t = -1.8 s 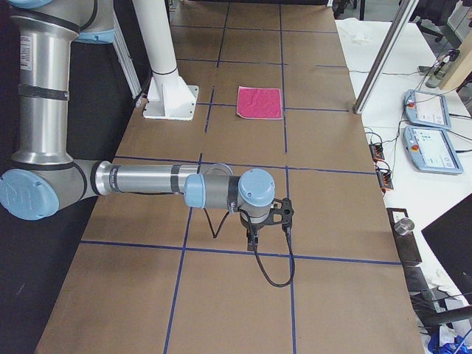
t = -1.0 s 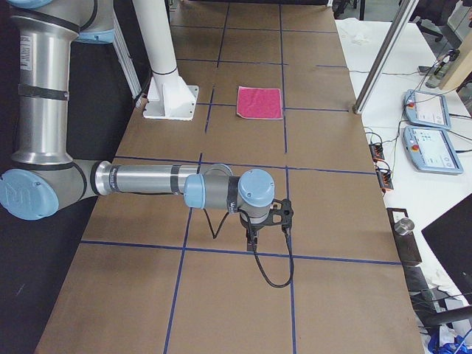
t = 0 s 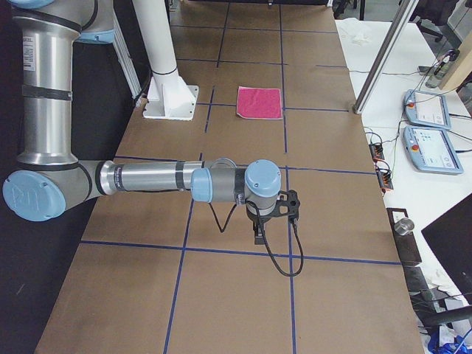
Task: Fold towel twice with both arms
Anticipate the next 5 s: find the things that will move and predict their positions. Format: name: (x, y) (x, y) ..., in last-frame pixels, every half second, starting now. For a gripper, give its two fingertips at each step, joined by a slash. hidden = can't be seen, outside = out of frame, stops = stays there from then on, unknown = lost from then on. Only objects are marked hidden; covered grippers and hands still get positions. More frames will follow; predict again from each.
robot's left gripper: (269, 2)/(268, 8) (266, 23)/(268, 29) (255, 50)/(258, 57) (243, 72)/(247, 80) (241, 84)/(245, 91) (241, 86)/(244, 91) stops
robot's right gripper: (258, 211)/(259, 238) (269, 197)/(273, 222) (280, 166)/(283, 188) (283, 145)/(281, 165) (282, 132)/(278, 151) (281, 127)/(276, 146) (279, 125)/(275, 143) (271, 118)/(266, 135) (256, 110)/(251, 124) (247, 108)/(241, 121) (243, 111)/(238, 122)

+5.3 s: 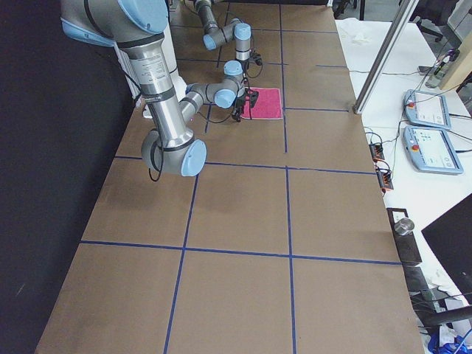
pink and grey towel: (260, 103) (260, 103) (260, 103) (262, 102) (265, 102) (268, 102) (271, 103) stops
robot's left gripper: (241, 89)/(241, 89) (241, 89)/(242, 89) (241, 89)/(242, 89) (243, 88)/(243, 88) (251, 84)/(251, 85) (258, 83)/(258, 83) (265, 83)/(265, 83) (274, 85)/(274, 86) (280, 82)/(286, 87) (276, 79)/(283, 86) (263, 82)/(271, 87)
robot's right gripper: (242, 114)/(238, 121) (241, 115)/(239, 119) (240, 115)/(239, 118) (240, 114)/(240, 115) (248, 113)/(248, 113) (258, 110)/(258, 110) (269, 109)/(269, 109) (279, 109)/(278, 109) (291, 109)/(287, 116) (302, 106)/(294, 118) (307, 107)/(300, 120)

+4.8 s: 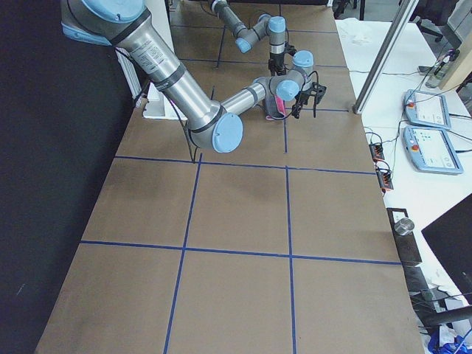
pink and grey towel: (274, 103) (273, 103) (273, 103) (273, 103) (274, 103) (274, 103) (277, 103) (277, 106) (277, 111) stops
robot's left gripper: (267, 79)/(275, 85) (260, 87)/(265, 92) (261, 88)/(266, 92) (264, 87)/(268, 90) (264, 89)/(267, 91) (267, 90)/(267, 90) (274, 85)/(274, 85) (278, 88)/(278, 88) (277, 106)/(277, 107) (277, 116)/(280, 118) (274, 106)/(284, 112)
robot's right gripper: (307, 106)/(299, 119) (307, 109)/(301, 122) (306, 113)/(300, 127) (304, 116)/(298, 131) (304, 117)/(298, 131) (304, 118)/(298, 133) (304, 126)/(299, 141) (300, 132)/(295, 149) (293, 138)/(289, 156) (286, 149)/(283, 168) (282, 161)/(280, 180)

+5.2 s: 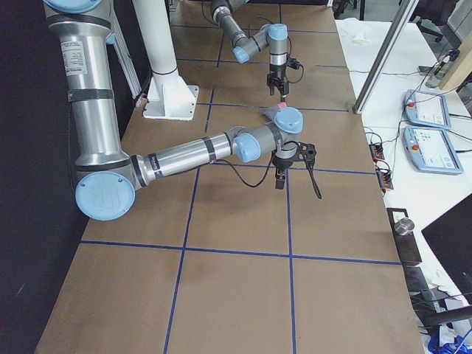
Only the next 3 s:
robot's left gripper: (273, 96)/(282, 102) (267, 56)/(273, 62) (266, 21)/(269, 27) outside/(264, 3) outside outside outside
robot's right gripper: (280, 167)/(278, 187) (270, 192)/(272, 214) (255, 213)/(258, 238) (250, 217)/(251, 242) (243, 217)/(242, 243) (242, 222)/(239, 249) (242, 225)/(239, 252)

